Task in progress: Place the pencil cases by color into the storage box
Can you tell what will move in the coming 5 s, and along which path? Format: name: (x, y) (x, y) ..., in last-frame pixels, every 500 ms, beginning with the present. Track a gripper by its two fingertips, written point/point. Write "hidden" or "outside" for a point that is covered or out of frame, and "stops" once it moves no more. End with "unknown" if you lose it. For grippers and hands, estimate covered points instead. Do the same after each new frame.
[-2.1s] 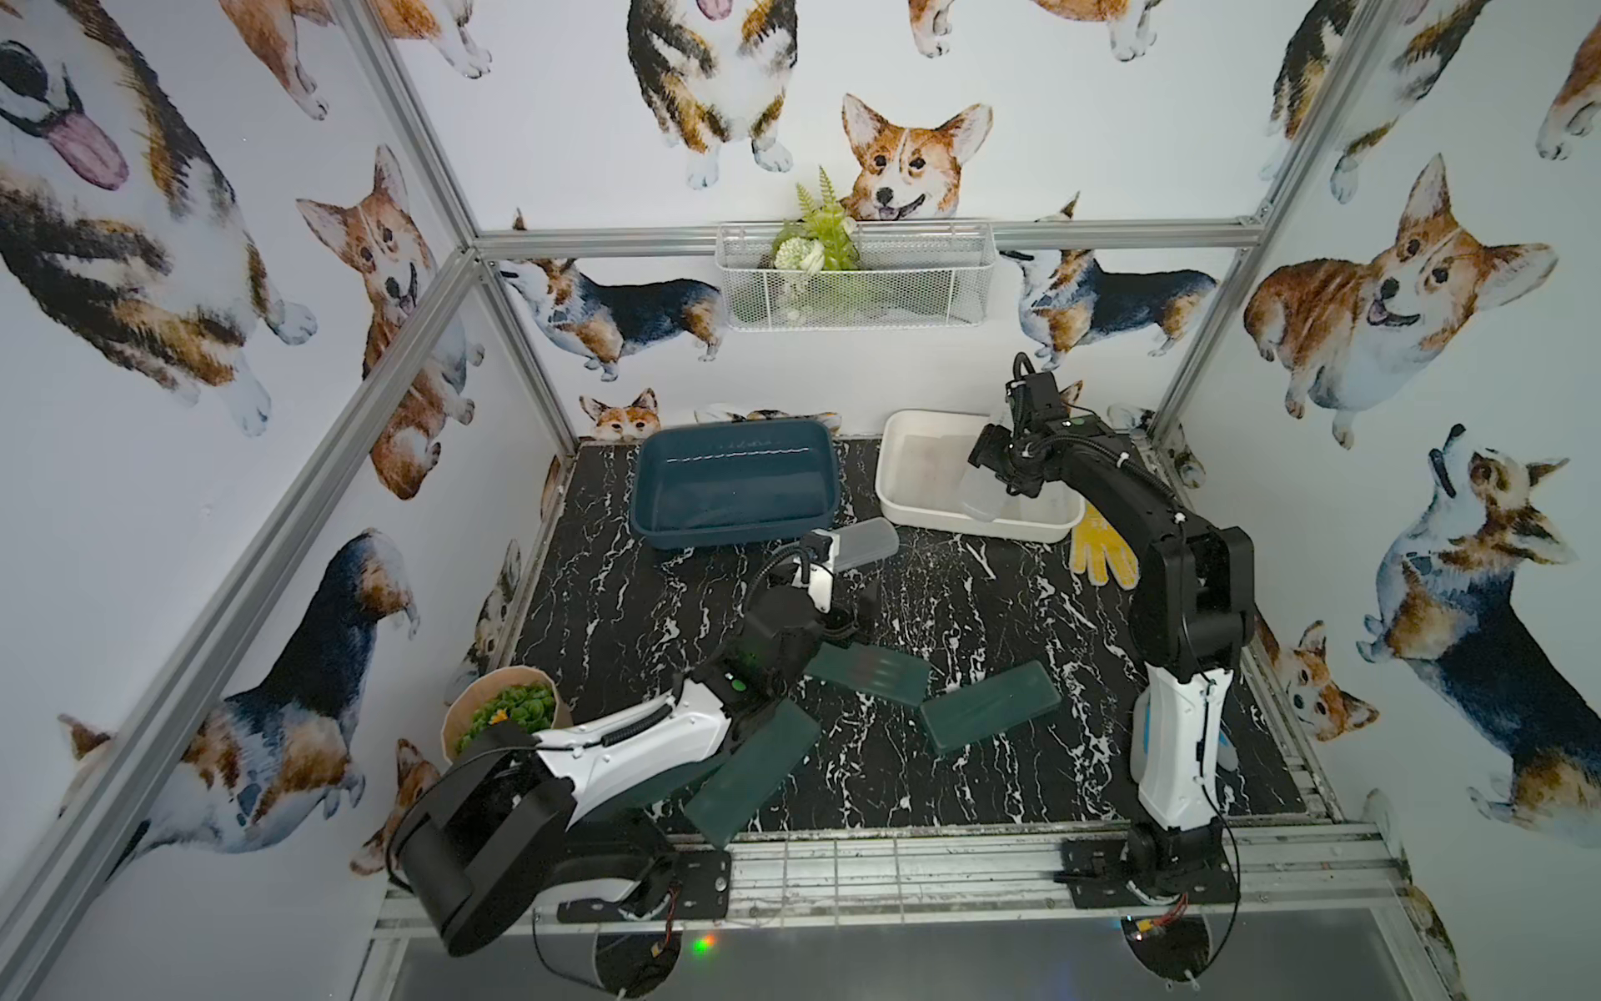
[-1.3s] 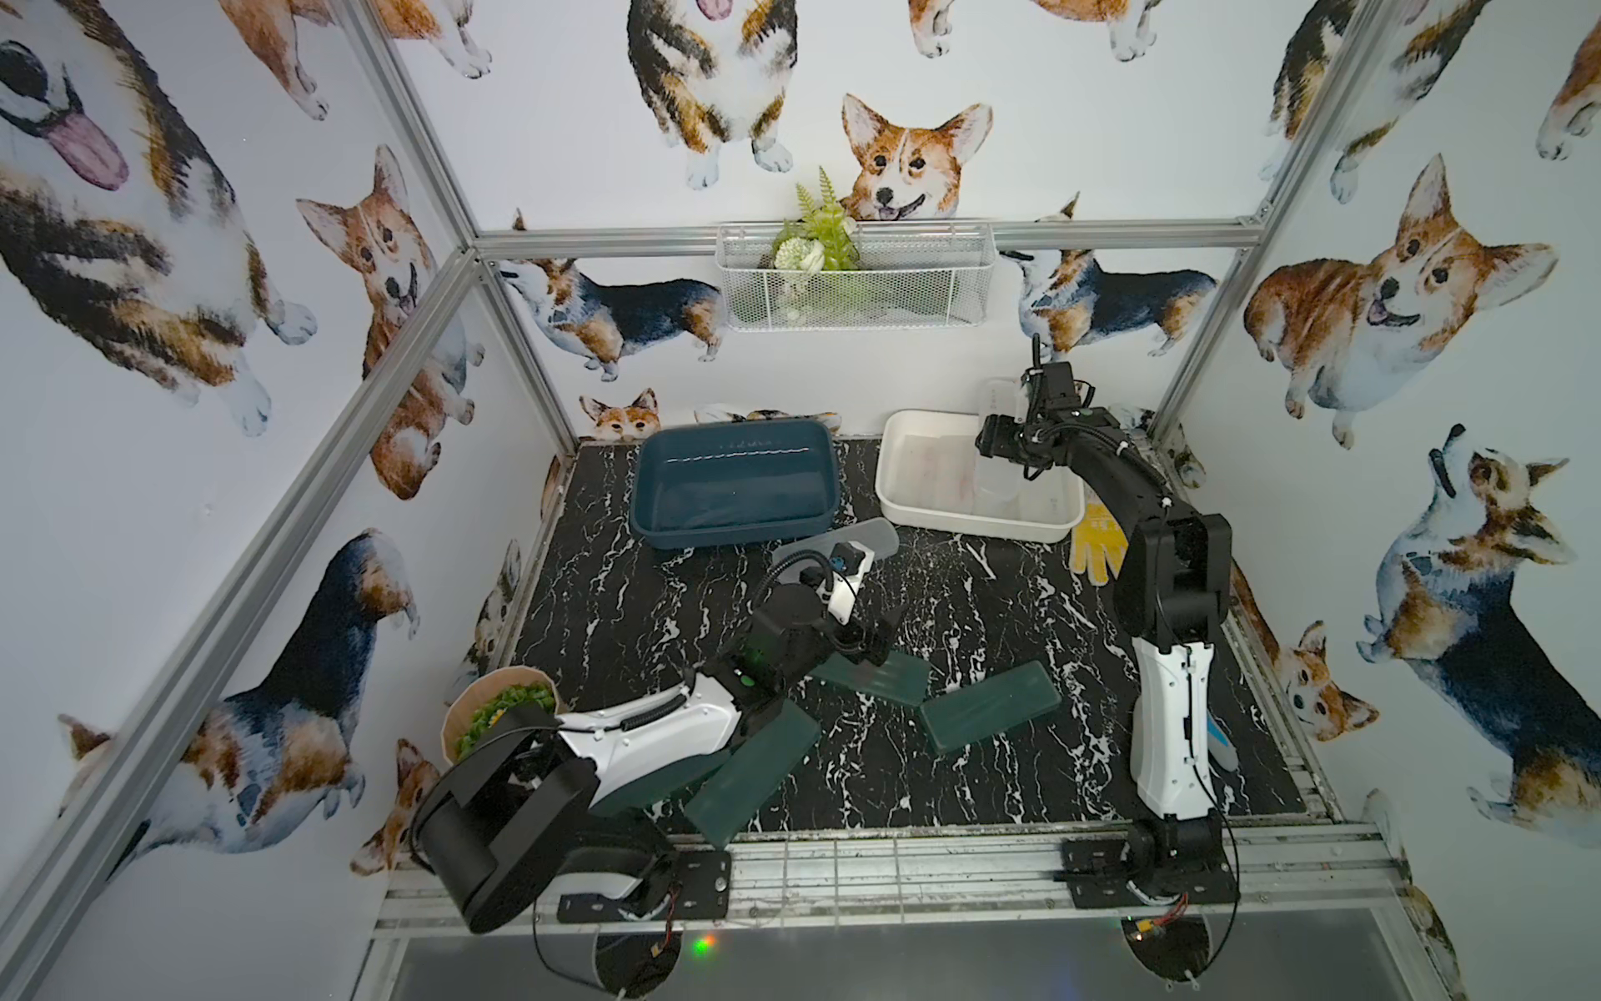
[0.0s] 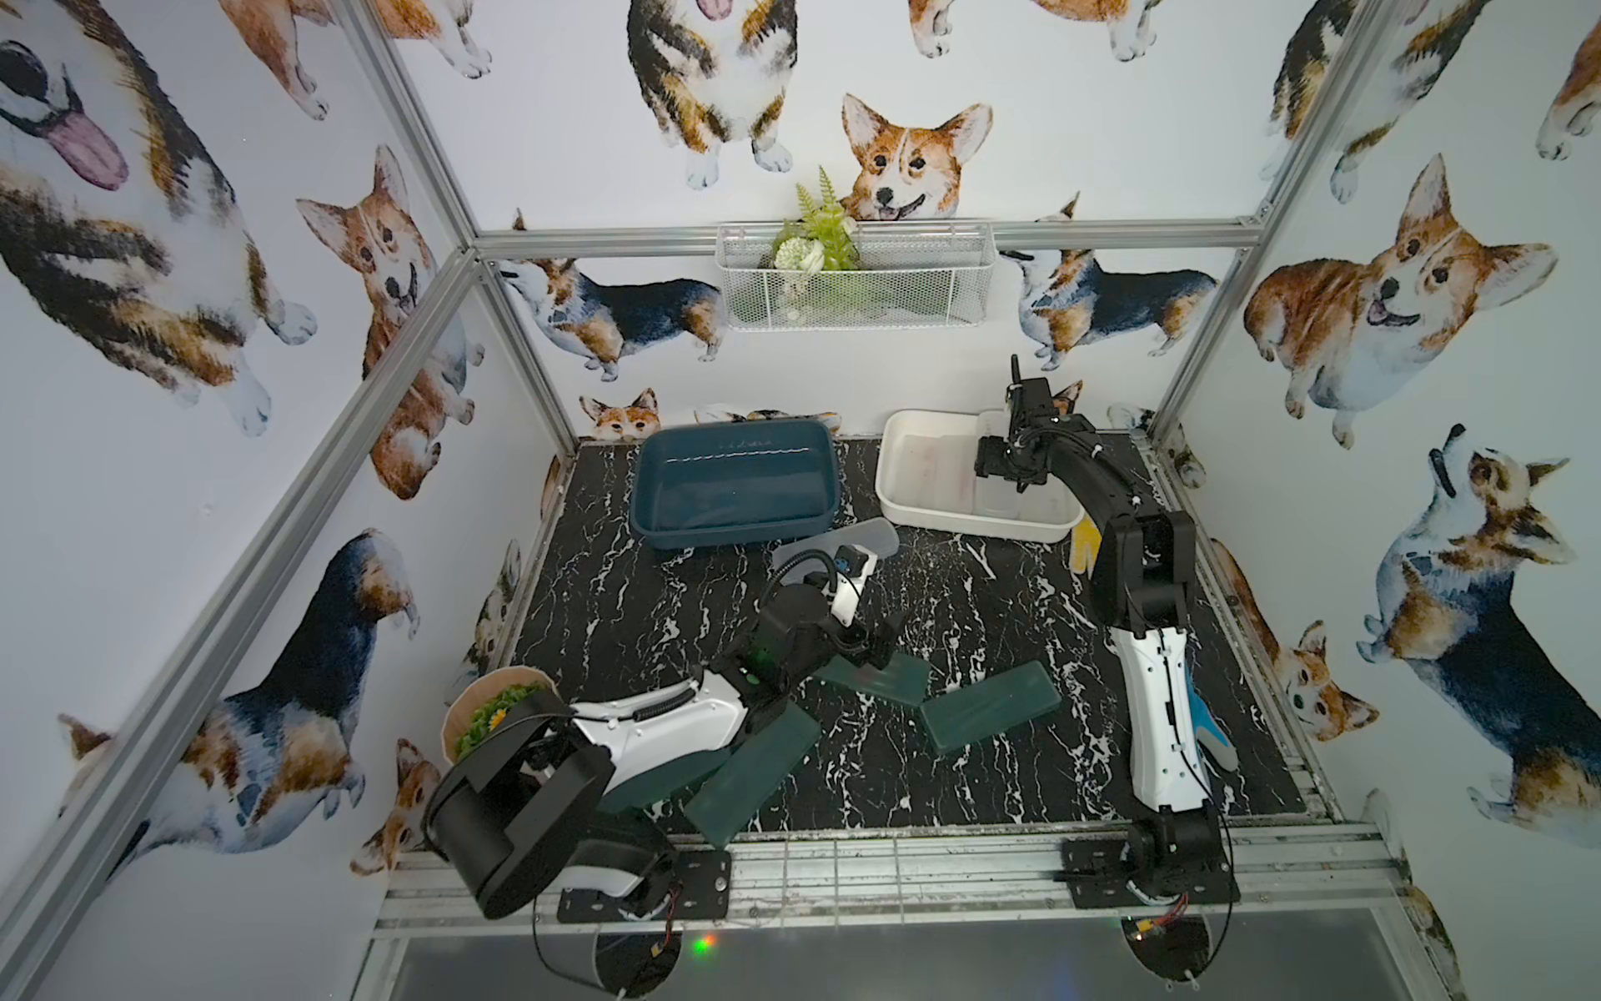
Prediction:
left gripper: (898, 638)/(886, 666) (896, 613)/(886, 643) (881, 595)/(871, 625) (887, 600)/(877, 630) (888, 601)/(878, 631) (888, 601)/(878, 631) (885, 587)/(874, 615) (878, 560)/(861, 585) (870, 547)/(843, 573) stops
right gripper: (976, 468)/(1021, 480) (973, 463)/(1026, 475) (978, 453)/(1028, 467) (972, 468)/(1020, 480) (972, 473)/(1017, 486) (972, 472)/(1018, 485) (975, 466)/(1023, 478) (979, 460)/(1012, 477) (973, 453)/(984, 481) stops

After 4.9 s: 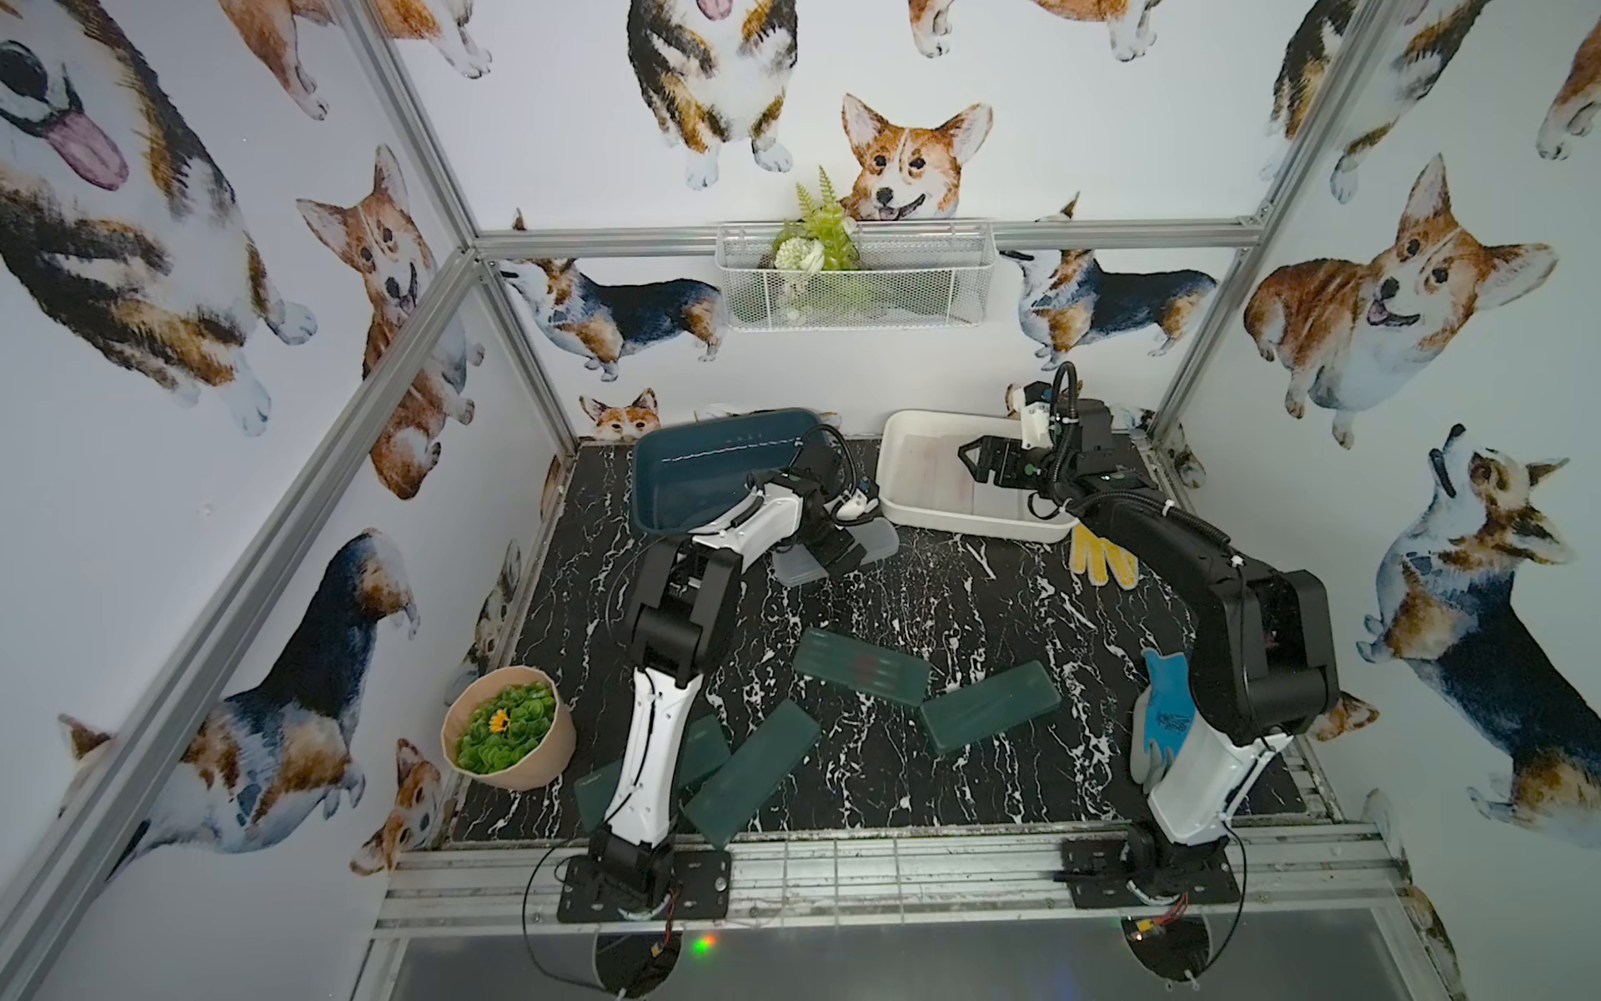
translucent white pencil case: (836, 551) (839, 559) (857, 575) stops
left gripper: (861, 551)/(838, 576) (864, 559)/(842, 585) (878, 574)/(854, 599) (880, 573)/(855, 601) (853, 596)/(837, 629) (832, 652)/(823, 685) (819, 687)/(811, 721) (815, 707)/(806, 741) (825, 702)/(815, 736) stops
right gripper: (958, 450)/(976, 480) (956, 449)/(974, 479) (962, 454)/(978, 484) (962, 468)/(973, 497) (916, 505)/(932, 531) (876, 533)/(905, 557) (859, 550)/(893, 573) (847, 561)/(885, 583) stops

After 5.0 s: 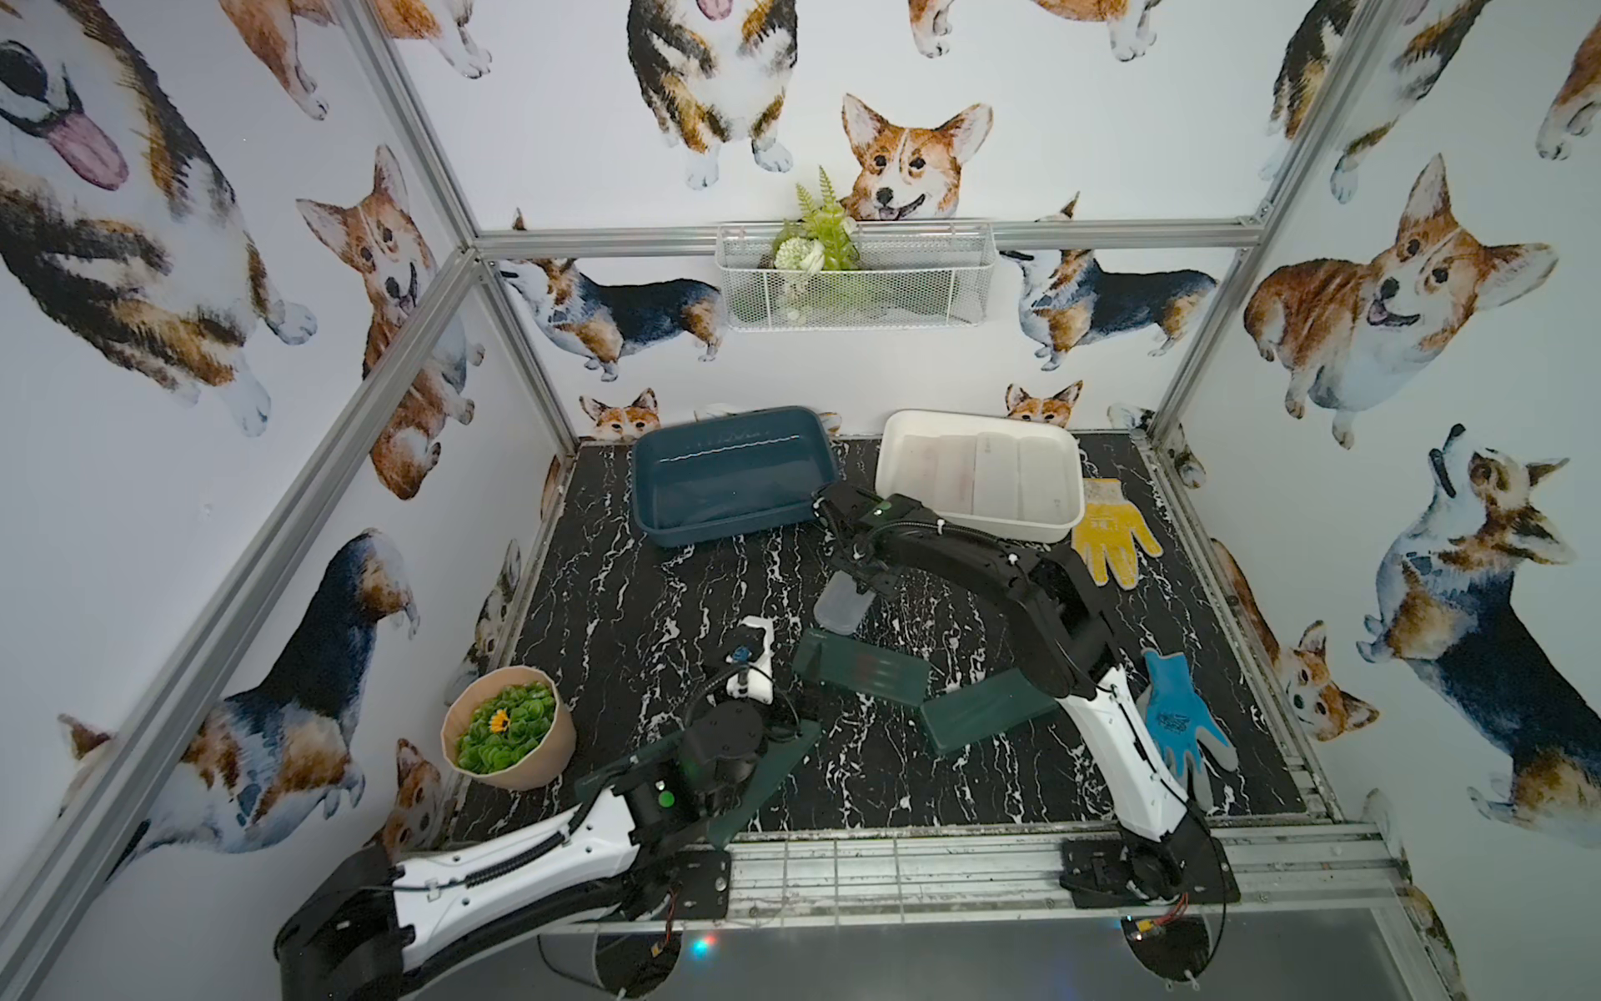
translucent white pencil case: (858, 578) (856, 578) (853, 579) (854, 581) (858, 581) (850, 568) (843, 553) (878, 518) (938, 468) stops
left gripper: (833, 696)/(813, 728) (803, 698)/(791, 731) (806, 698)/(793, 731) (808, 698)/(794, 731) (803, 698)/(791, 731) (796, 696)/(780, 728) (773, 696)/(768, 728) (813, 661)/(803, 696) (843, 631)/(836, 661) (845, 624)/(837, 654) (848, 617)/(838, 647)
right gripper: (838, 561)/(881, 581) (836, 561)/(878, 581) (832, 568)/(876, 585) (833, 569)/(877, 587) (838, 566)/(881, 583) (828, 556)/(873, 571) (823, 538)/(868, 556) (856, 506)/(903, 523) (918, 460)/(963, 483) stops

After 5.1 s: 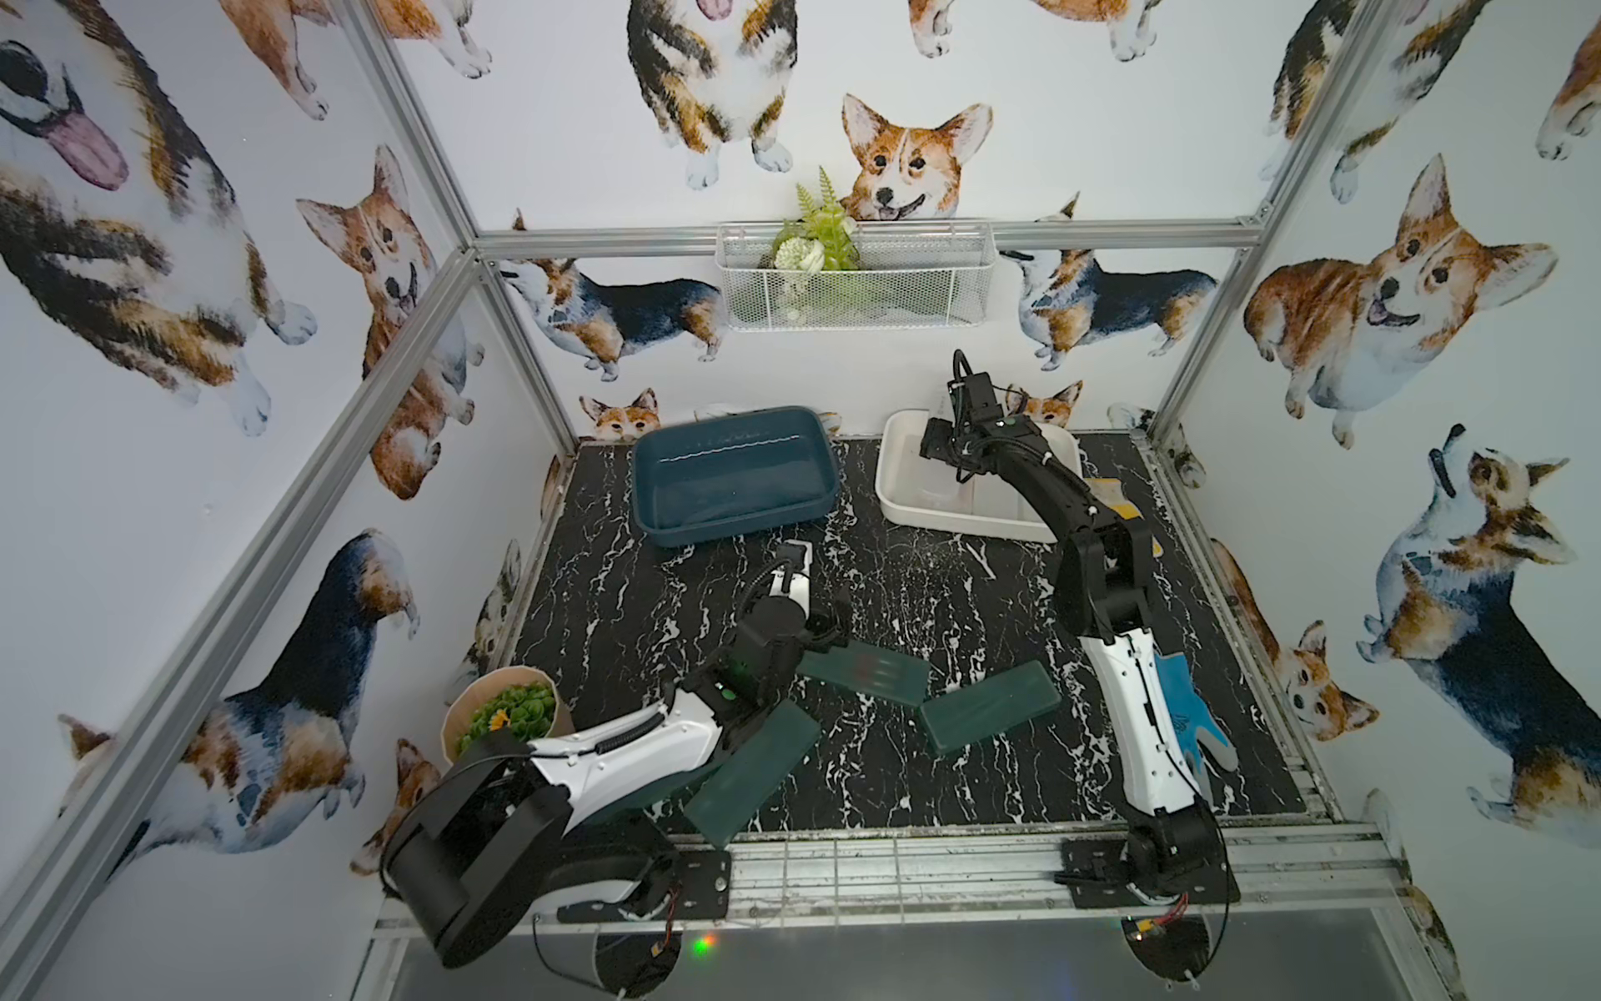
teal storage box: (735, 475) (735, 475) (735, 475) (735, 475) (735, 475) (735, 475) (735, 475) (735, 478) (737, 490) (763, 523) (776, 550)
left gripper: (848, 616)/(838, 646) (848, 618)/(838, 648) (848, 618)/(838, 648) (848, 616)/(838, 646) (826, 557)/(821, 591) (817, 489)/(810, 520) (815, 469)/(808, 498) (810, 475)/(805, 503) (819, 501)/(814, 531) (841, 548)/(825, 581) (865, 559)/(852, 589)
right gripper: (923, 453)/(968, 470) (925, 460)/(970, 477) (926, 465)/(971, 480) (928, 452)/(977, 470) (937, 459)/(956, 481) (910, 503)/(925, 530) (906, 516)/(921, 546) (908, 505)/(923, 537) (908, 500)/(923, 533) (910, 493)/(926, 526) (933, 493)/(948, 526)

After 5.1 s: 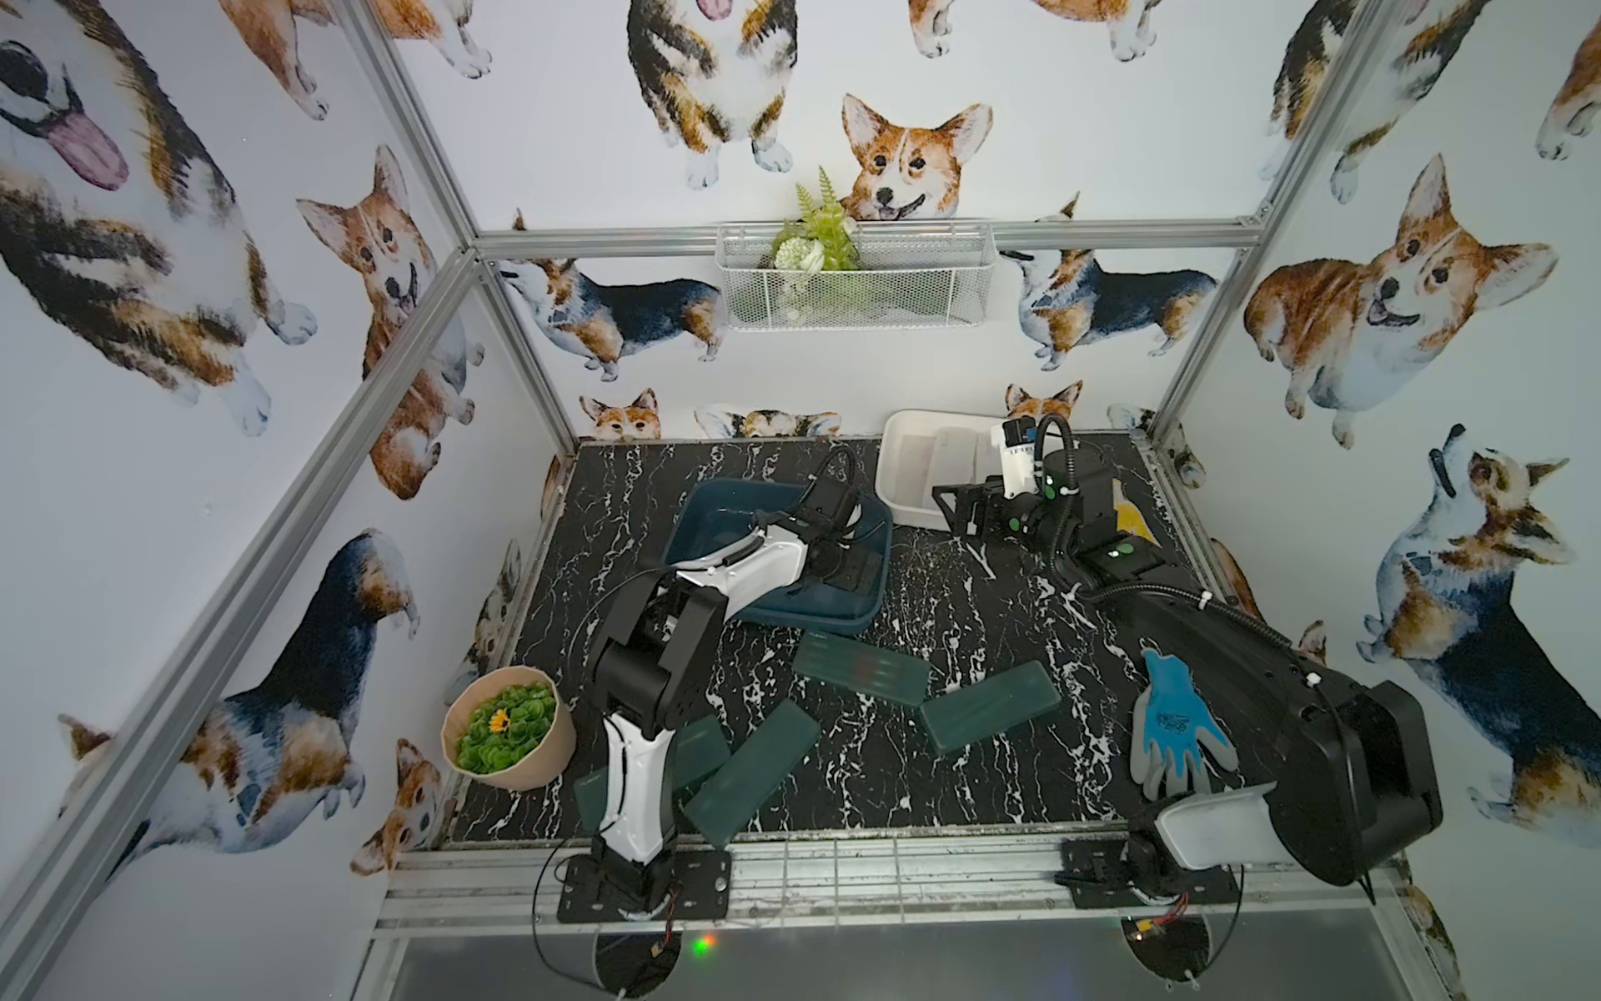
left gripper: (868, 561)/(856, 591) (828, 554)/(821, 593) (793, 601)/(793, 638) (795, 600)/(795, 638) (794, 599)/(794, 636) (792, 597)/(793, 634) (793, 598)/(795, 635) (794, 601)/(797, 639) (791, 603)/(793, 641) stops
right gripper: (936, 493)/(951, 526) (911, 524)/(930, 551) (891, 606)/(913, 631) (877, 617)/(899, 642) (867, 570)/(885, 595) (870, 537)/(885, 562) (881, 552)/(899, 576) (888, 606)/(906, 630) (888, 676)/(894, 703) (883, 682)/(886, 710) (878, 680)/(878, 708)

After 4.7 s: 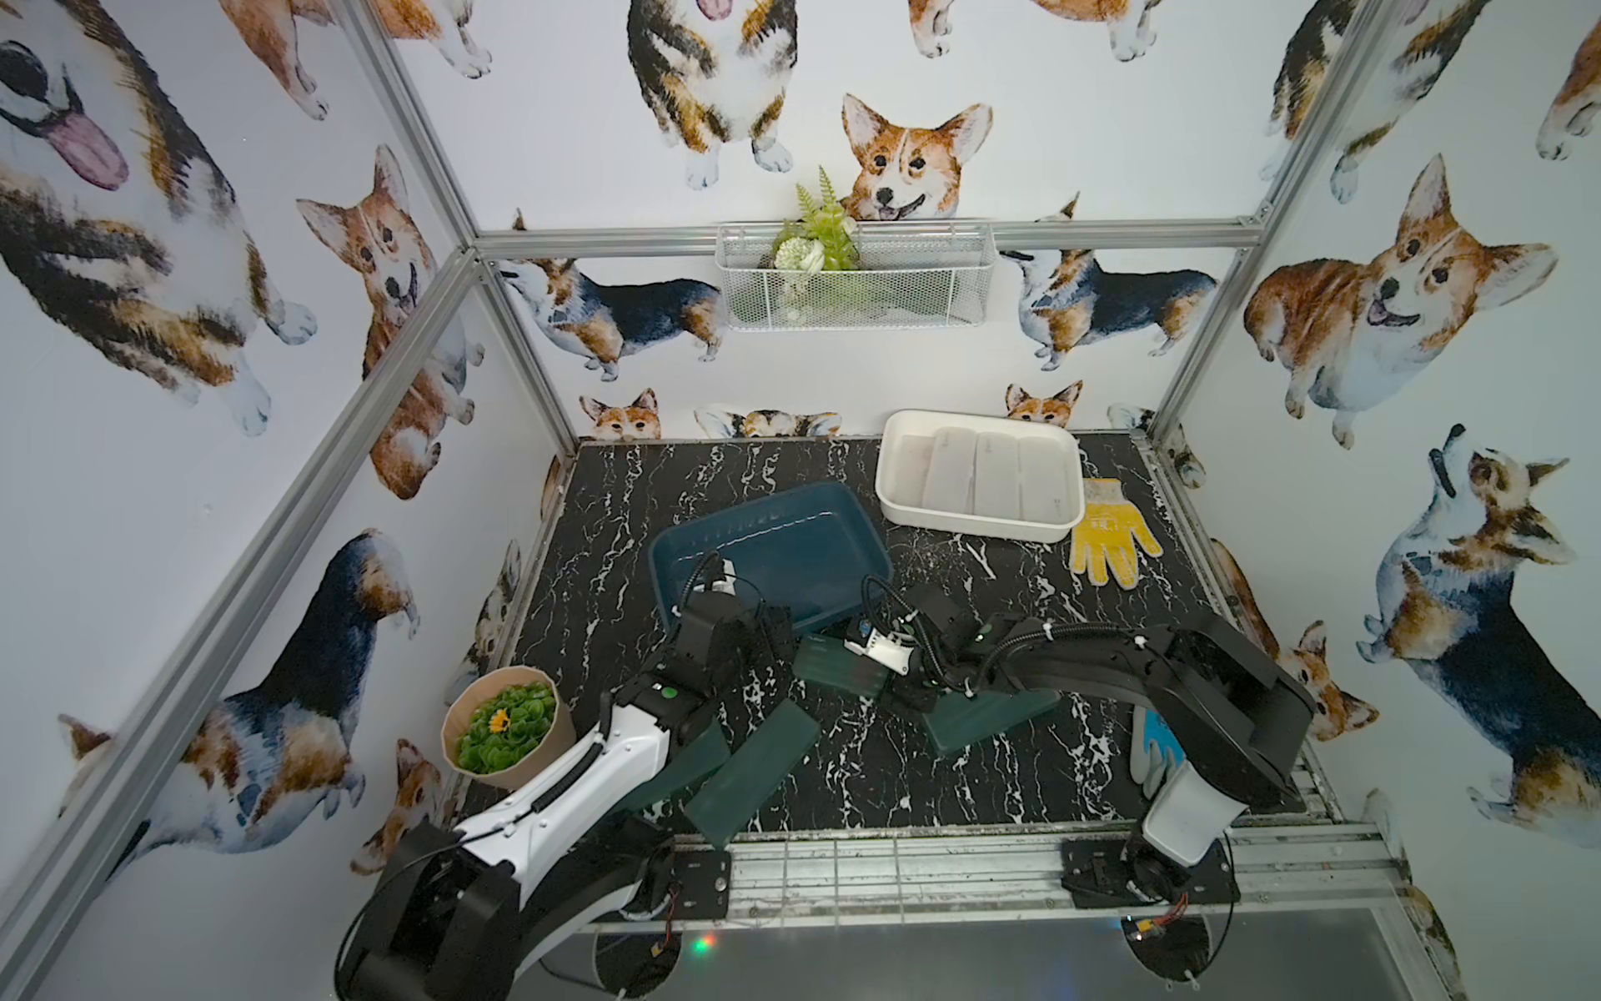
dark green pencil case: (861, 671) (859, 671) (861, 671) (855, 677) (843, 667) (831, 626) (820, 546) (821, 519) (829, 531) stops
left gripper: (785, 611)/(791, 651) (784, 611)/(789, 652) (785, 609)/(790, 652) (787, 599)/(793, 640) (777, 583)/(786, 623) (751, 564)/(761, 604) (744, 566)/(754, 606) stops
right gripper: (881, 683)/(883, 711) (875, 678)/(874, 705) (881, 676)/(875, 703) (882, 684)/(871, 710) (874, 675)/(862, 700) (865, 636)/(852, 661) (846, 558)/(834, 583) (842, 528)/(828, 552) (849, 536)/(831, 558) (856, 536)/(833, 558) (859, 511)/(839, 538)

